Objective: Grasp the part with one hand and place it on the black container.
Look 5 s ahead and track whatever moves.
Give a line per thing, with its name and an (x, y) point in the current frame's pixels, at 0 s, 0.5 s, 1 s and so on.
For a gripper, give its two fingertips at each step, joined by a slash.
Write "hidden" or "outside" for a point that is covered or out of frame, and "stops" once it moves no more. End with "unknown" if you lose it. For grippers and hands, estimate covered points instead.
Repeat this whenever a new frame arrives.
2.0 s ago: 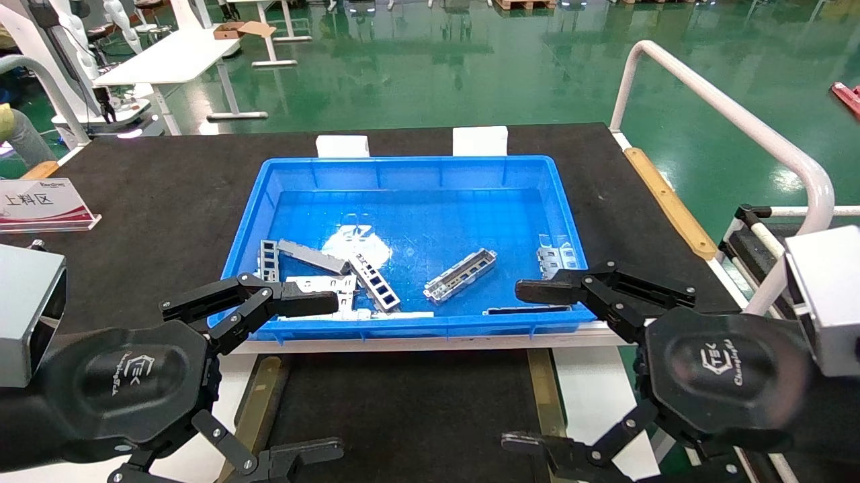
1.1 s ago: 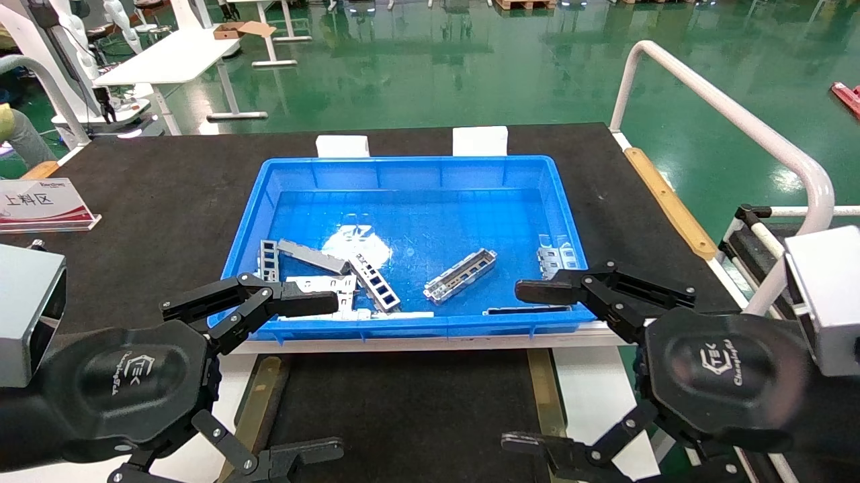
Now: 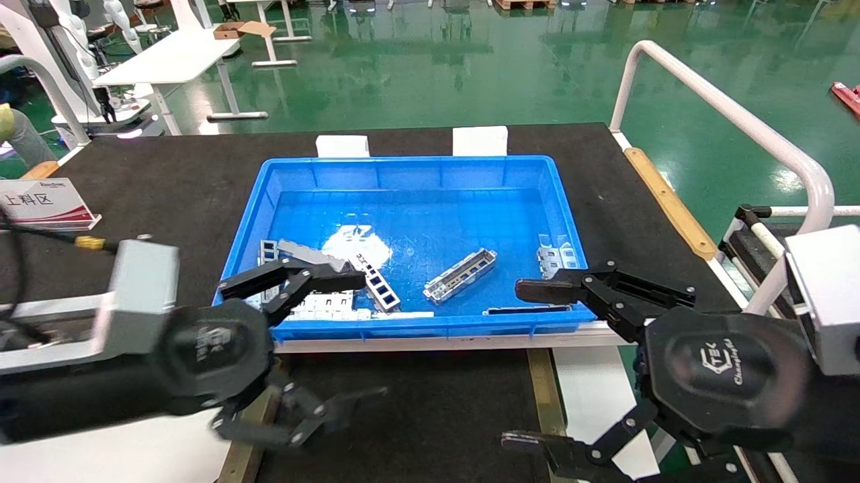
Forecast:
grey metal bracket: (460, 275) (460, 275) (460, 275) (460, 275) (460, 275) (460, 275) (459, 274) (456, 267) (456, 263) (469, 224) (480, 251)
robot's left gripper: (367, 390)/(353, 295) (432, 301)/(406, 238) (477, 256)/(446, 211) (477, 257)/(445, 220) (475, 271)/(442, 236) (470, 283)/(437, 250) (462, 284)/(434, 256) (457, 279)/(441, 263) (458, 268)/(449, 260) (473, 236)/(464, 228) (489, 231)/(481, 222)
robot's right gripper: (516, 443)/(516, 290) (516, 443)/(516, 290) (516, 443)/(516, 290) (516, 443)/(516, 290) (516, 443)/(516, 290) (515, 442)/(515, 290) (505, 426)/(507, 300) (491, 390)/(492, 324) (486, 365)/(487, 346) stops

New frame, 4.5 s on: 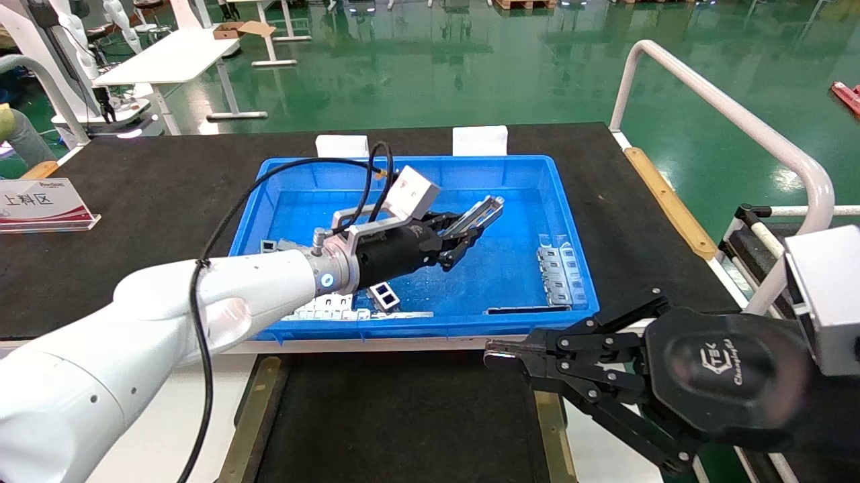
grey metal bracket: (469, 224) (480, 251) (489, 285) (472, 419) (445, 422) (419, 425) (411, 407) stops
robot's left gripper: (473, 236)/(464, 228) (489, 231)/(481, 222) (491, 297)/(484, 284) (470, 418)/(464, 402) (442, 456)/(433, 446) (424, 436)/(414, 433) (413, 409)/(403, 409) (412, 404)/(403, 405) (415, 409)/(405, 410) (419, 406)/(405, 408) (427, 405)/(399, 402)
robot's right gripper: (486, 359)/(486, 352) (486, 359)/(486, 352) (486, 359)/(486, 352) (486, 359)/(486, 352) (486, 359)/(486, 352) (486, 359)/(486, 352) (486, 359)/(486, 352) (486, 359)/(486, 352) (486, 359)/(486, 352) (487, 371)/(488, 341) (494, 403)/(496, 315)

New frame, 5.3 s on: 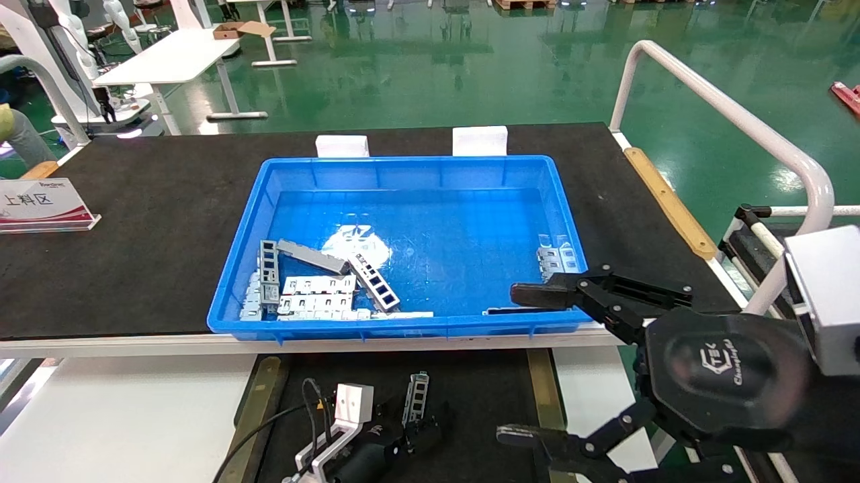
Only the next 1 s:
robot's left gripper: (434, 408)/(400, 398) (428, 426)/(392, 398) (398, 447)/(368, 407)
robot's right gripper: (503, 423)/(505, 301) (515, 441)/(515, 291) (516, 443)/(516, 290)

